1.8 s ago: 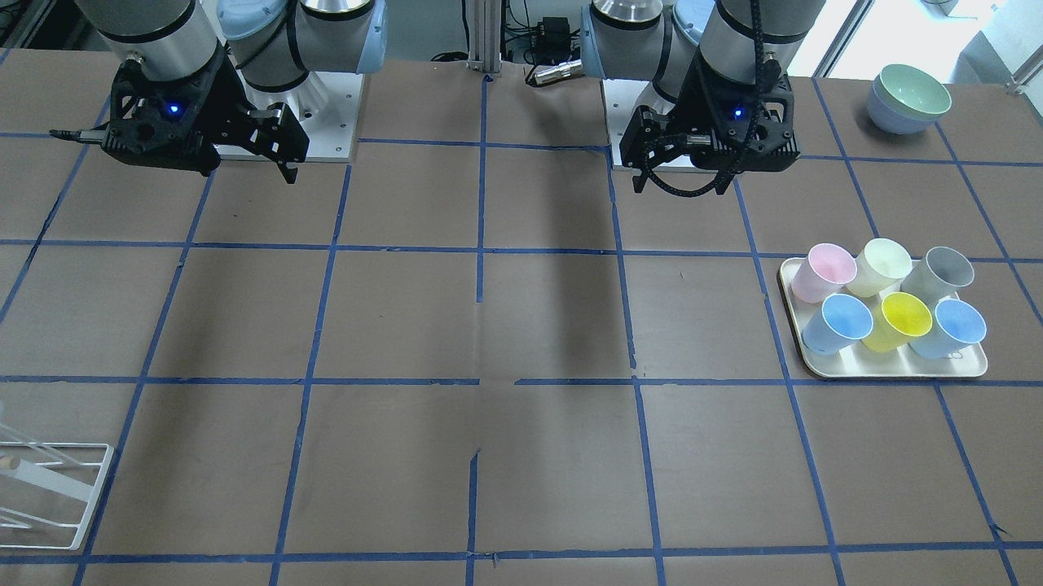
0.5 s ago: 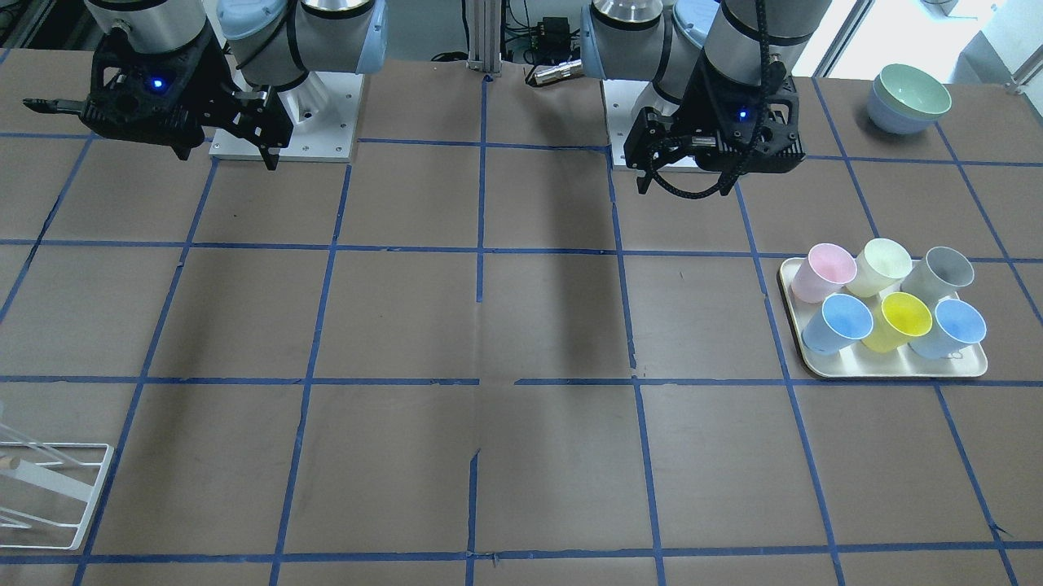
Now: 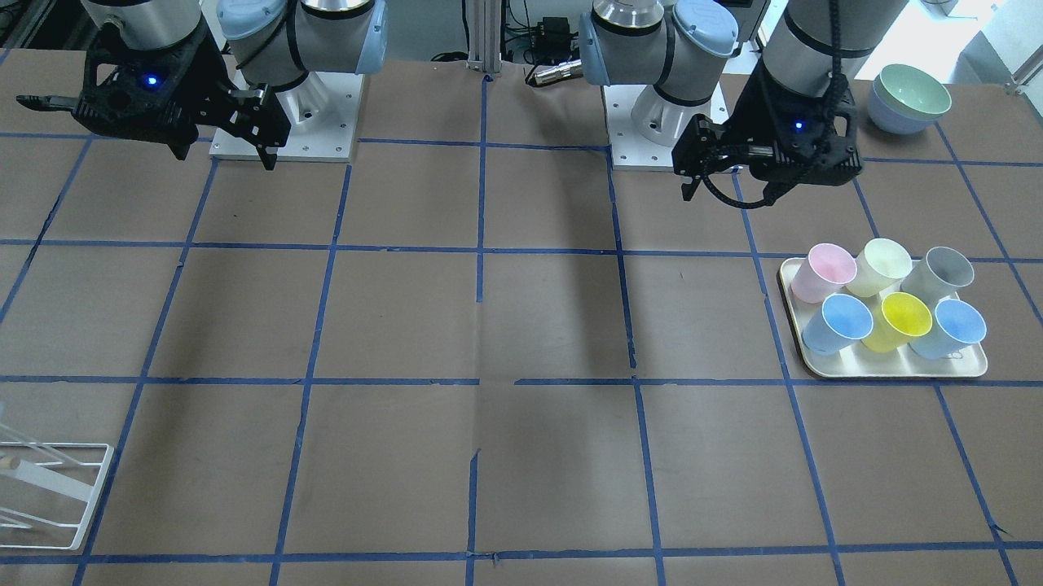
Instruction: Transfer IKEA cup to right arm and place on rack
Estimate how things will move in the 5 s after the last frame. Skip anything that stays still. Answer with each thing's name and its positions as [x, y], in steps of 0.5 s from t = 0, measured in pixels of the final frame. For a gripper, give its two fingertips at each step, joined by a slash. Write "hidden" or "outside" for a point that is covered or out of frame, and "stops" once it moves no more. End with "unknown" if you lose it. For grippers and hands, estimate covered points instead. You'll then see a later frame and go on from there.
yellow plastic cup: [896, 321] [896, 321] [896, 321] [896, 321] [896, 321] [896, 321] [896, 321] [896, 321] [897, 320] [908, 308] [907, 291]
robot's left gripper: [762, 200]/[688, 195] [838, 206]/[769, 198] [921, 248]/[855, 234] [972, 302]/[907, 275] [971, 334]/[915, 297] [961, 340]/[911, 302] [949, 348]/[902, 307] [938, 353]/[899, 315] [925, 350]/[904, 330] [920, 338]/[919, 337] [947, 306]/[945, 305]
robot's right gripper: [271, 164]/[192, 155] [272, 162]/[194, 154] [270, 162]/[192, 153] [272, 140]/[193, 131] [270, 128]/[190, 119] [275, 124]/[195, 117] [276, 128]/[197, 121] [277, 126]/[199, 118] [280, 131]/[202, 124] [281, 131]/[204, 124] [327, 122]/[255, 126]

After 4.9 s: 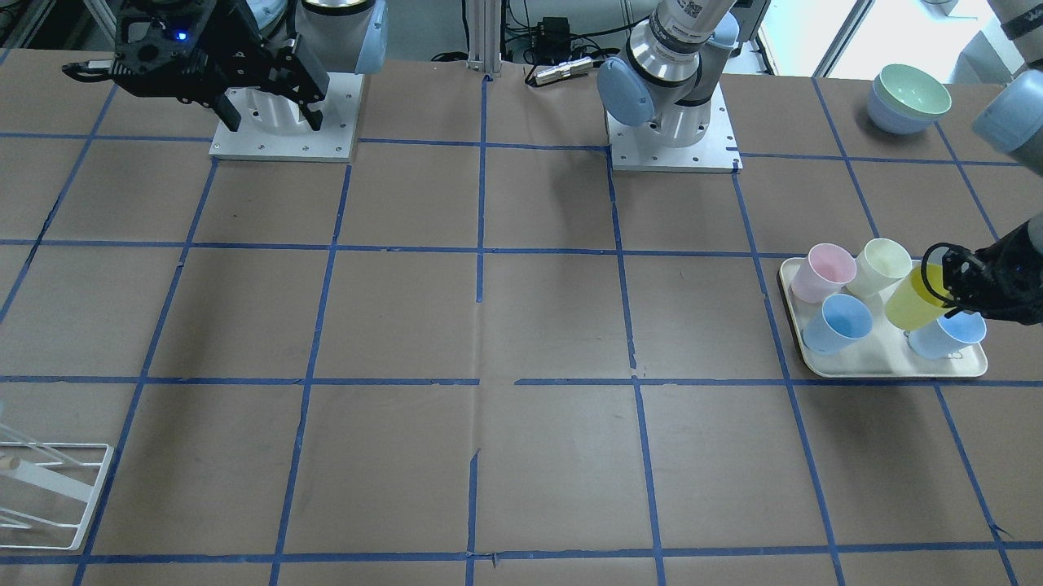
yellow plastic cup: [918, 298] [844, 246] [771, 195] [693, 145] [610, 95] [562, 69] [535, 56] [508, 44] [497, 39] [483, 44] [454, 55]
robot's left gripper: [943, 313]/[941, 312] [920, 262]/[918, 260] [805, 216]/[804, 215] [698, 153]/[697, 152] [588, 106]/[588, 104] [542, 84]/[543, 82] [512, 70]/[512, 67] [508, 68]/[508, 66] [507, 69]/[507, 67] [507, 75]/[507, 57] [516, 91]/[518, 23]
robot's right gripper: [314, 125]/[240, 125] [379, 103]/[315, 122] [447, 48]/[397, 94] [450, 29]/[423, 93] [447, 29]/[438, 95] [447, 27]/[443, 89] [448, 12]/[450, 75] [451, 14]/[453, 74] [464, 22]/[464, 62] [464, 20]/[464, 59] [449, 25]/[452, 65]

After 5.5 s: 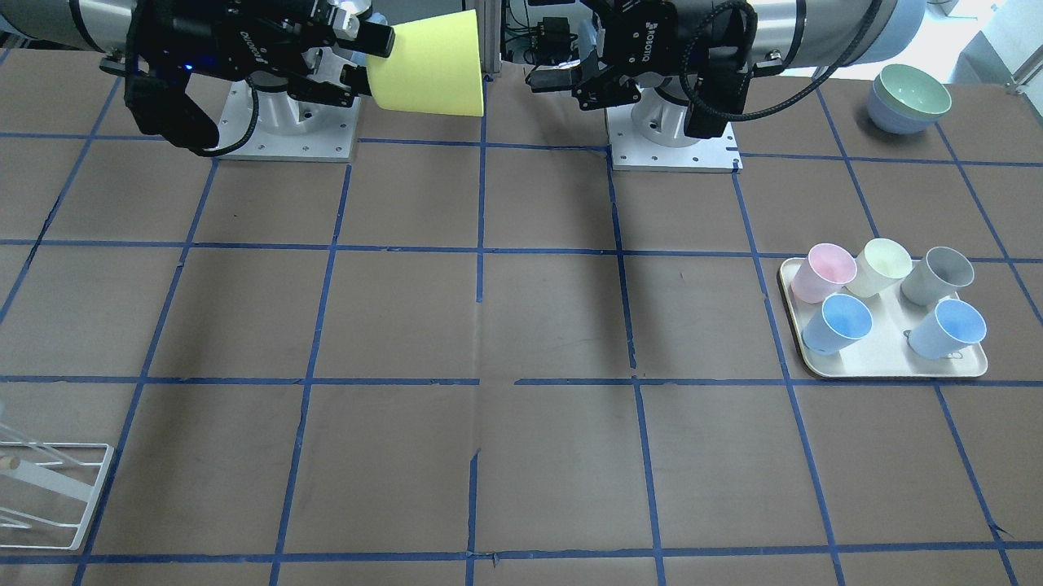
yellow plastic cup: [427, 65] [350, 113] [274, 162] [184, 218] [91, 276] [25, 323] [14, 351] [3, 378] [4, 391] [7, 403] [11, 414]
robot's left gripper: [530, 78]/outside [603, 135]/[559, 81] [673, 198]/[606, 175] [733, 225]/[657, 217] stops
robot's right gripper: [393, 47]/[402, 86] [332, 108]/[326, 133] [271, 144]/[241, 157] [181, 172]/[129, 183] [81, 227]/[15, 235] [26, 301]/outside [3, 333]/outside outside outside outside [10, 390]/outside

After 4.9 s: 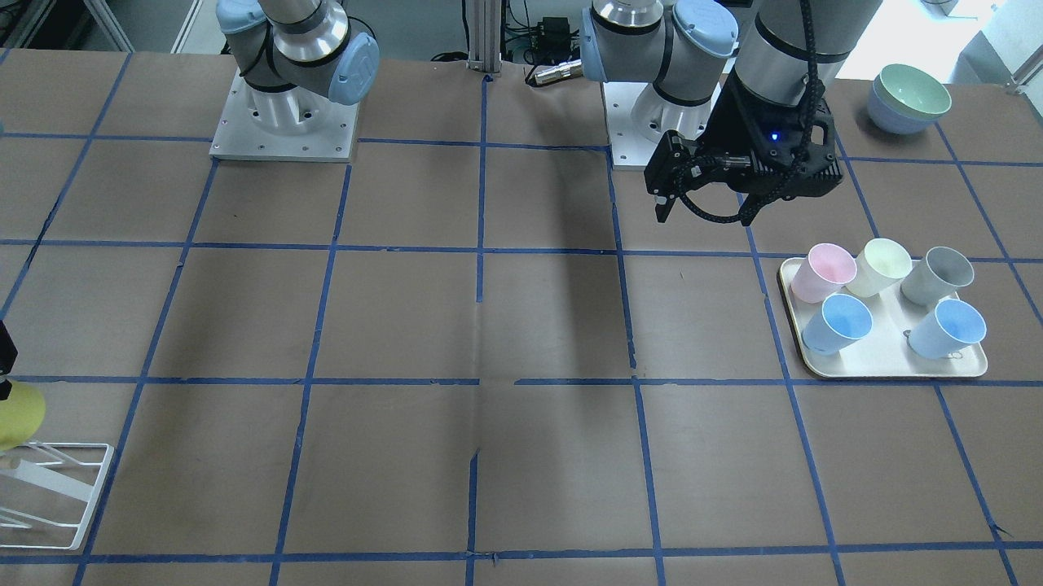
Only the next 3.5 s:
yellow plastic cup: [10, 413] [22, 416] [28, 422] stops
robot's right gripper: [8, 390]/outside [23, 395]/outside [34, 395]/outside [37, 376]/outside [66, 275]/outside [199, 212]/[121, 214] [300, 193]/[224, 194] [286, 192]/[207, 188]

